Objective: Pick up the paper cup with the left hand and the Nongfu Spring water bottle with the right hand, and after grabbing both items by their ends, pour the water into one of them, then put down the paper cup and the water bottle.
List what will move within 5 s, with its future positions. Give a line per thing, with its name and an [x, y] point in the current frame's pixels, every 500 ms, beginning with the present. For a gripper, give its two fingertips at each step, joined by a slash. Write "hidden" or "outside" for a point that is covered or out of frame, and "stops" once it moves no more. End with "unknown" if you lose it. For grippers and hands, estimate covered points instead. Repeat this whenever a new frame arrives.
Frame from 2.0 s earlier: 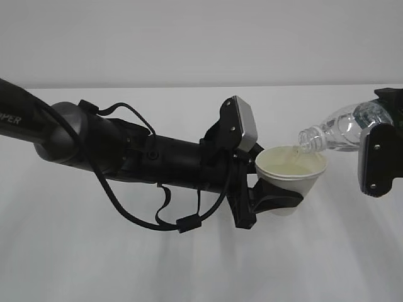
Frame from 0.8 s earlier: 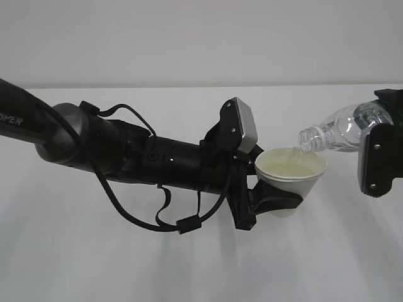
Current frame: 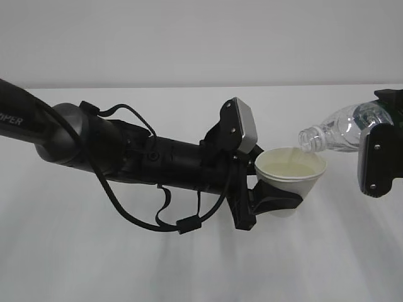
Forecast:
white paper cup: [290, 179] [290, 179] [290, 179] [290, 179] [290, 176] [291, 173] [292, 171] [291, 169] [290, 165] [277, 155] [273, 153]
clear water bottle with green label: [363, 126] [363, 126] [363, 126] [363, 124] [366, 118] [378, 100] [389, 84] [394, 83] [386, 93] [372, 116] [357, 119]
robot's left gripper: [291, 175]/[300, 199] [291, 175]/[300, 199] [291, 175]/[300, 199] [291, 175]/[300, 199] [291, 172]/[300, 195] [294, 168]/[304, 191] [294, 167]/[304, 190] [294, 165]/[304, 187] [293, 162]/[304, 184] [279, 151]/[290, 171] [277, 150]/[288, 169]
robot's right gripper: [380, 124]/[381, 95] [380, 124]/[381, 95] [380, 124]/[381, 95] [377, 128]/[382, 98] [374, 134]/[386, 105] [377, 123]/[398, 96] [377, 112]/outside [367, 113]/[398, 104] [354, 117]/[383, 112] [336, 144]/[363, 142] [325, 141]/[350, 139]

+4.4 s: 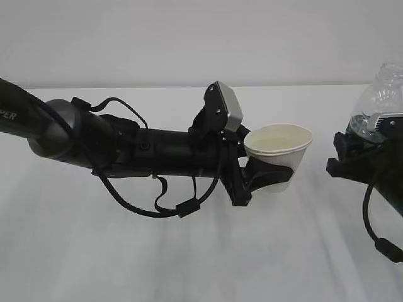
white paper cup: [277, 155] [273, 153] [270, 151] [268, 150] [268, 150] [268, 150] [268, 150] [268, 150] [268, 150] [268, 150] [264, 146]
clear water bottle with green label: [373, 115] [358, 119] [343, 122] [333, 125] [330, 128] [327, 131] [325, 132] [324, 133] [322, 135] [321, 136] [321, 138]
robot's left gripper: [281, 152]/[291, 172] [278, 150]/[289, 170] [272, 147]/[282, 166] stops
robot's right gripper: [338, 140]/[365, 138] [326, 142]/[351, 140] [313, 139]/[337, 137] [307, 136]/[330, 135] [304, 141]/[326, 139] [303, 147]/[325, 145] [303, 147]/[325, 145] [295, 146]/[324, 143] [294, 155]/[324, 151] [301, 152]/[333, 147] [311, 156]/[345, 149]

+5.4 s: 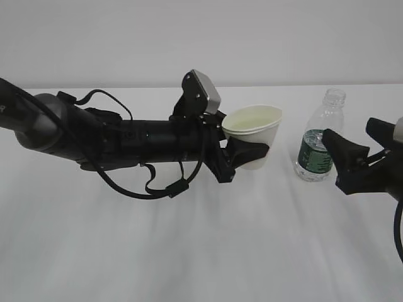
white paper cup: [253, 135] [210, 117] [183, 115] [169, 119] [156, 125] [138, 133] [128, 134] [115, 139] [104, 141] [101, 143] [100, 145]
robot's left gripper: [254, 132]/[266, 148] [214, 115]/[226, 127] [189, 112]/[200, 123] [170, 113]/[181, 123] [160, 121]/[171, 132] [143, 130]/[155, 139] [132, 132]/[146, 140] [118, 136]/[133, 143] [104, 139]/[121, 145] [101, 142]/[117, 148] [99, 146]/[116, 152]

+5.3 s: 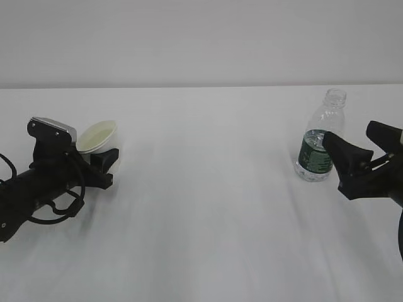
robot's left gripper: [100, 147]/[116, 153] [95, 145]/[121, 154] [96, 145]/[125, 156] [88, 152]/[119, 163] [76, 160]/[107, 165] [55, 160]/[85, 164] [38, 135]/[70, 139] [10, 117]/[46, 122] outside/[0, 112] outside outside
robot's right gripper: [327, 139]/[365, 128] [327, 139]/[365, 128] [327, 139]/[365, 128] [327, 139]/[365, 128] [328, 145]/[364, 138] [327, 161]/[363, 153] [367, 132]/outside [382, 146]/outside [400, 123]/outside outside outside

